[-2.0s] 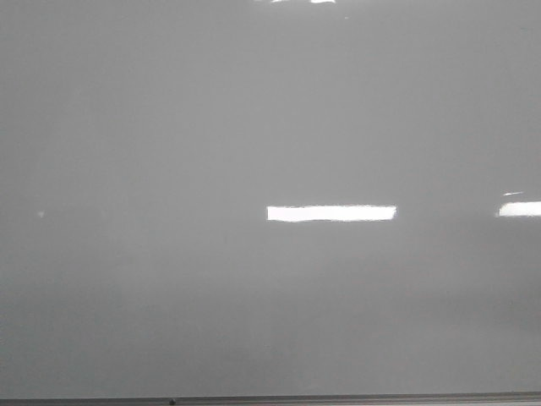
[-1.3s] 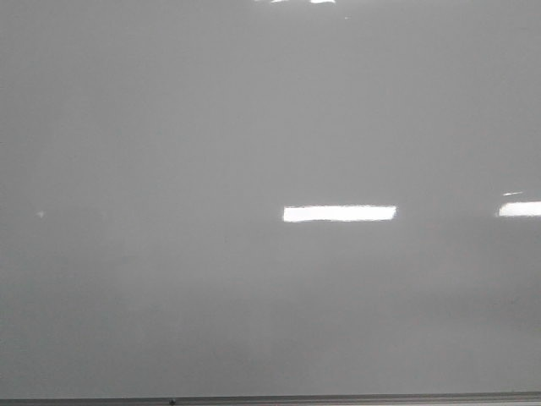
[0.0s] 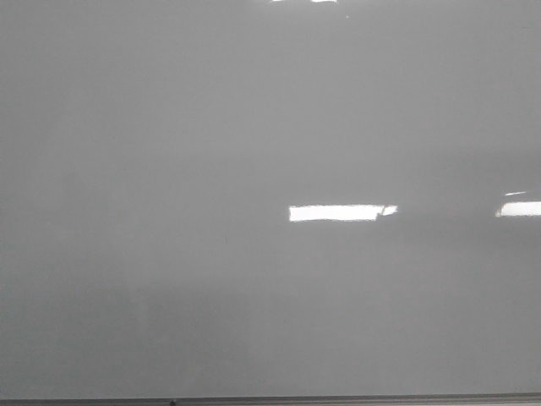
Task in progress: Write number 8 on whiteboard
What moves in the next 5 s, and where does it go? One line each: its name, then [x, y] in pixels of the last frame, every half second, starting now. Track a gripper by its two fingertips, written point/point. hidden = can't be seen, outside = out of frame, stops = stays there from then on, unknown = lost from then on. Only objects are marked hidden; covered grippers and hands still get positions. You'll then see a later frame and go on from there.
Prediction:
whiteboard marker with taped red piece: hidden hidden hidden hidden hidden hidden hidden [128, 155] [132, 162] [145, 159] [215, 145]
robot's left gripper: outside outside outside outside outside outside [29, 197]/[34, 202] [75, 241]/[66, 255] [78, 244]/[69, 258] [78, 244]/[69, 258] [104, 196]/[85, 241]
robot's right gripper: outside outside outside outside outside outside outside [463, 110]/[473, 87] [164, 149]/[208, 120] [98, 169]/[145, 149] [112, 158]/[131, 150]

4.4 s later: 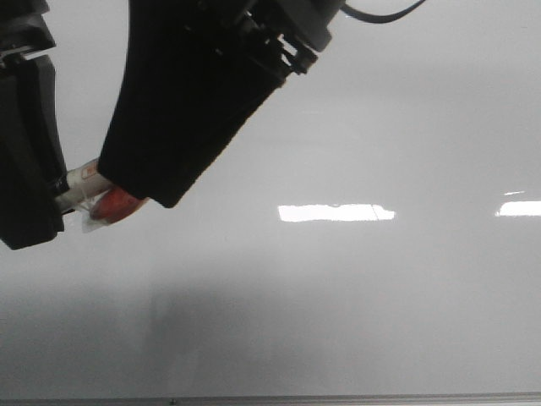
whiteboard marker with taped red piece: [132, 162] [202, 148] [272, 135] [295, 108] [236, 139] [201, 183] [197, 245] [242, 169] [234, 106] [176, 86] [109, 82]
robot's left gripper: [78, 244]/[69, 258] [91, 223]/[75, 250] [70, 170]/[65, 214] outside outside outside outside outside outside outside [39, 129]/[34, 168]
robot's right gripper: [104, 176]/[157, 149] [111, 160]/[130, 152] [278, 137]/[289, 133] [312, 99]/[328, 99] [252, 91]/[268, 92] [252, 176]/[267, 175] [247, 260]/[264, 256] [235, 188]/[251, 188] [250, 83]/[265, 85] [219, 28]/[227, 16] [113, 70]/[113, 46]

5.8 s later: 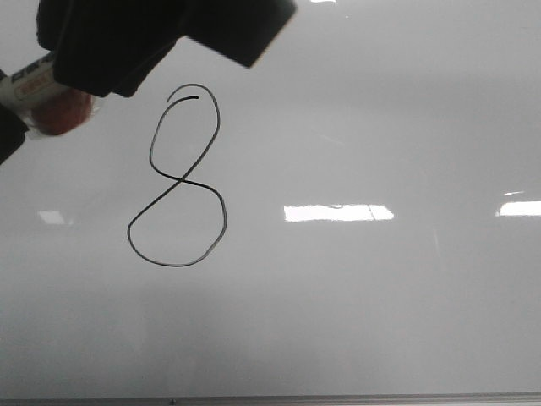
whiteboard marker with taped red piece: [42, 83] [39, 90] [29, 46] hidden hidden hidden hidden hidden hidden hidden hidden
robot's left gripper: [43, 153]/[36, 179] [40, 159]/[36, 175] [19, 124]/[27, 128] outside outside outside outside outside outside outside outside
robot's right gripper: [39, 73]/[41, 45] [22, 79]/[32, 20] outside outside outside stops

